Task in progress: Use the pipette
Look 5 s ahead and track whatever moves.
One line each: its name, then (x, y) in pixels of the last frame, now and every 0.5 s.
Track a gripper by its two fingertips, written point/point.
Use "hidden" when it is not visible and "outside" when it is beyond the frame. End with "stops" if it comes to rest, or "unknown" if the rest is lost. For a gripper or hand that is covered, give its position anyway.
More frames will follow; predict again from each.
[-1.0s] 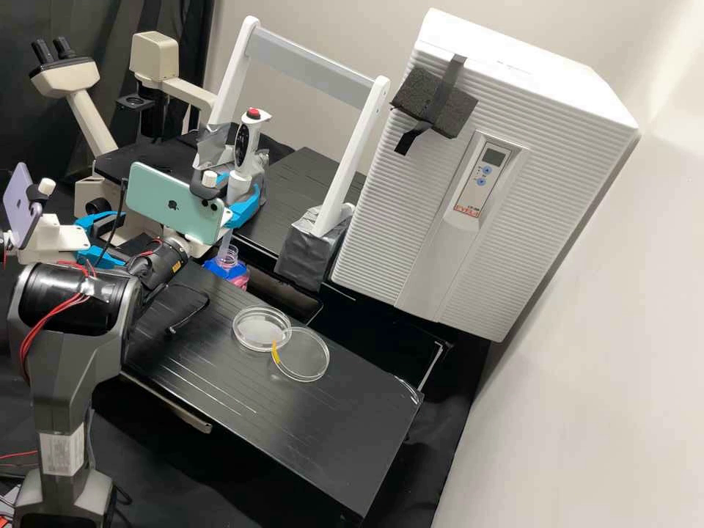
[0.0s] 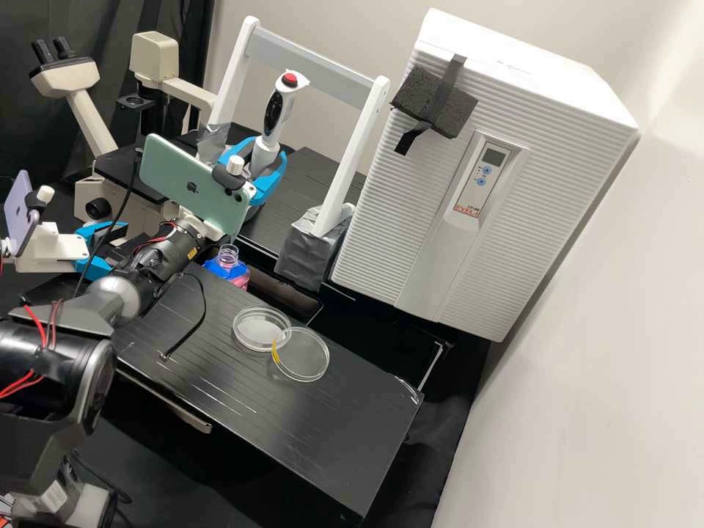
white pipette with red button: (264, 152) (274, 173) (284, 195) (290, 208) (290, 208) (274, 171) (262, 138) (283, 99) (283, 115) (284, 119) (285, 126)
robot's left gripper: (134, 279)/(115, 228) (137, 285)/(124, 232) (138, 293)/(131, 236) (137, 295)/(131, 237) (136, 298)/(131, 239) (130, 234)/(109, 178) (131, 198)/(99, 148) (136, 178)/(101, 130) (141, 181)/(107, 132) (145, 183)/(112, 134) (145, 185)/(113, 135)
robot's right gripper: (282, 159)/(257, 141) (301, 180)/(274, 162) (314, 218)/(289, 200) (309, 218)/(283, 200) (309, 218)/(283, 201) (290, 170)/(262, 156) (289, 130)/(262, 120) (303, 99)/(277, 89) (301, 115)/(276, 105) (302, 123)/(278, 113) (302, 125)/(278, 115)

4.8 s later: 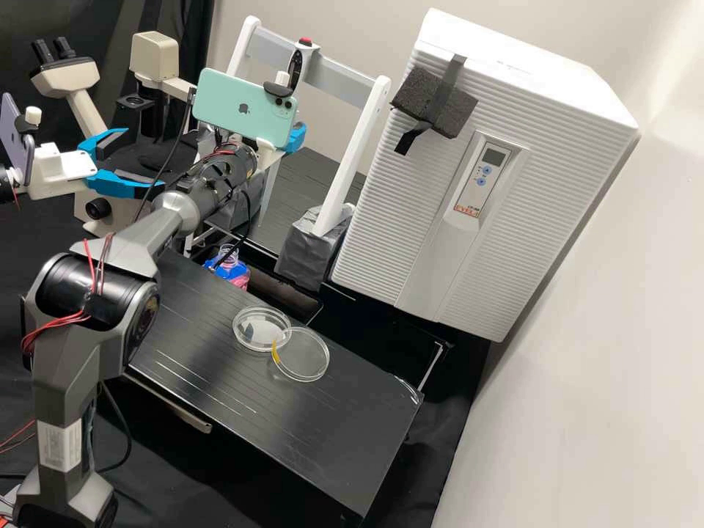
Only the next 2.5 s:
robot's left gripper: (145, 185)/(113, 135) (145, 185)/(113, 135) (144, 188)/(112, 138) (145, 188)/(113, 138) (145, 193)/(109, 143) (127, 178)/(84, 129)
robot's right gripper: (302, 124)/(278, 114) (302, 125)/(278, 115) (330, 142)/(255, 109) (331, 145)/(257, 111) (322, 138)/(242, 102) (312, 152)/(229, 101)

